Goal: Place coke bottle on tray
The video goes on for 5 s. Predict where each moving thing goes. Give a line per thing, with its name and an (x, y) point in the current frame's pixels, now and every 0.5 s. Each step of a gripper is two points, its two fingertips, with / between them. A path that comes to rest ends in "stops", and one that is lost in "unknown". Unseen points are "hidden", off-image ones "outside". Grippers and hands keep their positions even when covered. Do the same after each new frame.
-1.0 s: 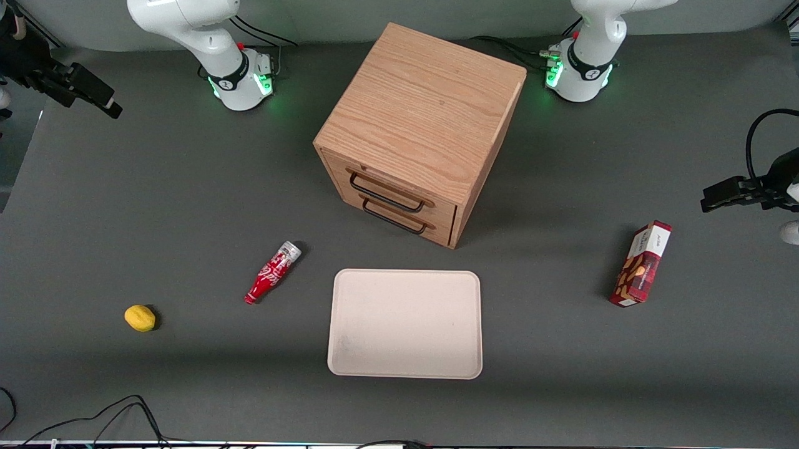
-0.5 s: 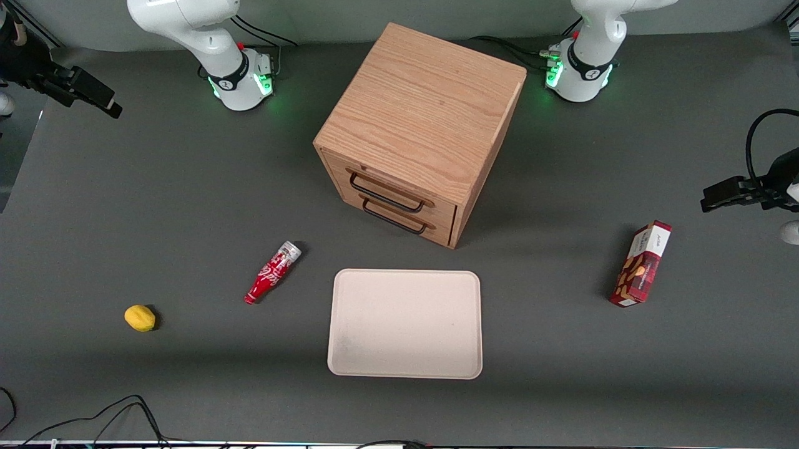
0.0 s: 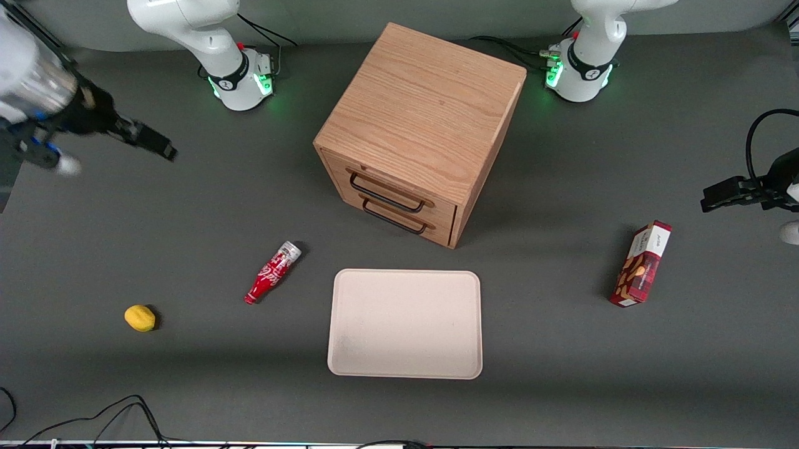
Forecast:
red coke bottle: (273, 272) (273, 272) (273, 272) (273, 272) (271, 271) (267, 271) (225, 256) (257, 274) (303, 298) (348, 322) (363, 322)
gripper: (133, 140)/(173, 155) (226, 221)/(254, 246) (260, 244)/(280, 269) (266, 251)/(286, 275) (271, 257)/(286, 274) (270, 260)/(282, 273) (229, 246)/(247, 256) (236, 224)/(261, 228) (327, 293)/(348, 296) (345, 309)/(363, 313) (338, 310)/(369, 316)

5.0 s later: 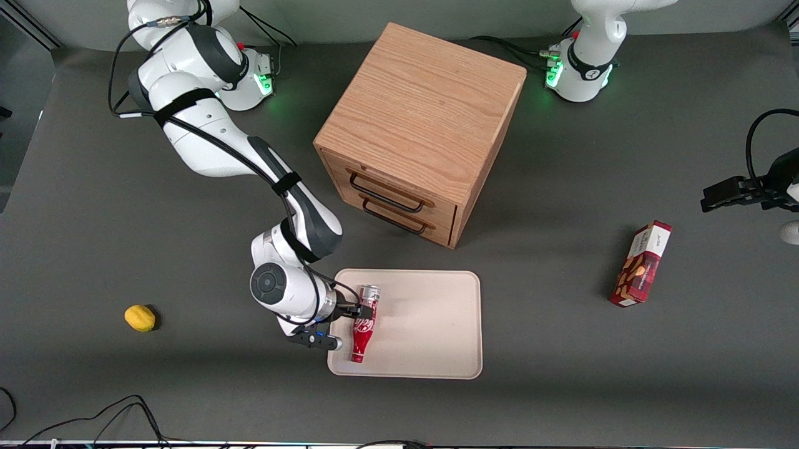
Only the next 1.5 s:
gripper: (338, 310)/(369, 316) (332, 318)/(364, 323) (163, 236)/(209, 246) (75, 114)/(118, 125)

